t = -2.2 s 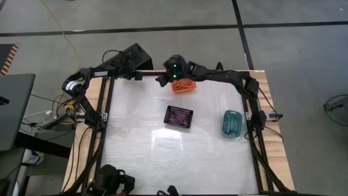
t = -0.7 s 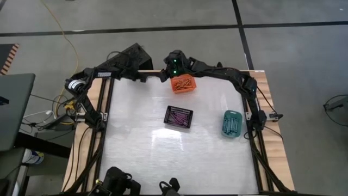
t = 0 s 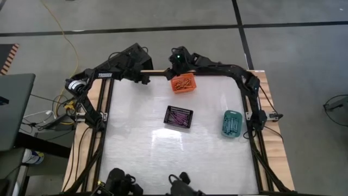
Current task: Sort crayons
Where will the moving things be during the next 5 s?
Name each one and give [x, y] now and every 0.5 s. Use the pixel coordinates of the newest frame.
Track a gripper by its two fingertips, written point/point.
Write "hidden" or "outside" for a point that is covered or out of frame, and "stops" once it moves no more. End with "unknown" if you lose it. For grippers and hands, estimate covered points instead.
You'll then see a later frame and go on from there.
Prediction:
orange basket of crayons: [183, 83] [183, 83] [183, 83] [181, 84] [179, 86] [177, 87] [175, 88] stops
robot's left gripper: [146, 79]/[151, 81] [159, 77]/[162, 79] [167, 76]/[170, 80] [167, 83]/[170, 87] [166, 83]/[169, 87] [164, 85]/[167, 89] stops
robot's right gripper: [163, 74]/[166, 73] [184, 68]/[187, 66] [192, 73]/[196, 72] [195, 78]/[199, 76] [190, 78]/[193, 76] [184, 77]/[187, 75] [183, 80]/[186, 79] [184, 77]/[188, 75] [188, 77]/[191, 75] [189, 82]/[191, 79] [193, 85]/[193, 84]

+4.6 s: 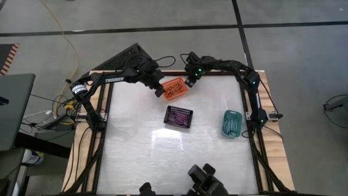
robot's left gripper: [163, 87]/[166, 91] [164, 87]/[167, 91] [164, 87]/[167, 91] [164, 86]/[166, 91] [167, 88]/[169, 93] [170, 93]/[172, 98] [172, 101]/[173, 105] [172, 103]/[170, 109] [164, 99]/[162, 106] [156, 96]/[155, 103] [144, 98]/[144, 104]
robot's right gripper: [190, 83]/[192, 80] [193, 85]/[193, 85] [203, 88]/[203, 88] [212, 95]/[212, 95] [226, 122]/[226, 122] [229, 133]/[229, 133] [230, 130]/[232, 130] [225, 122]/[229, 121] [221, 109]/[224, 105] [222, 100]/[223, 95] [213, 101]/[213, 96]

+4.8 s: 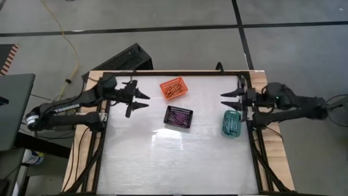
robot's left gripper: [150, 98]/[149, 105] [137, 99]/[137, 105] [132, 100]/[133, 107] [131, 98]/[133, 104] [128, 95]/[131, 101] [136, 113]/[136, 120] [136, 118]/[135, 125] stops
robot's right gripper: [220, 101]/[220, 95] [212, 101]/[212, 97] [216, 103]/[216, 100] [221, 101]/[221, 98] [220, 100]/[221, 97] [218, 108]/[218, 104] [216, 109]/[216, 106] [214, 112]/[214, 110] stops

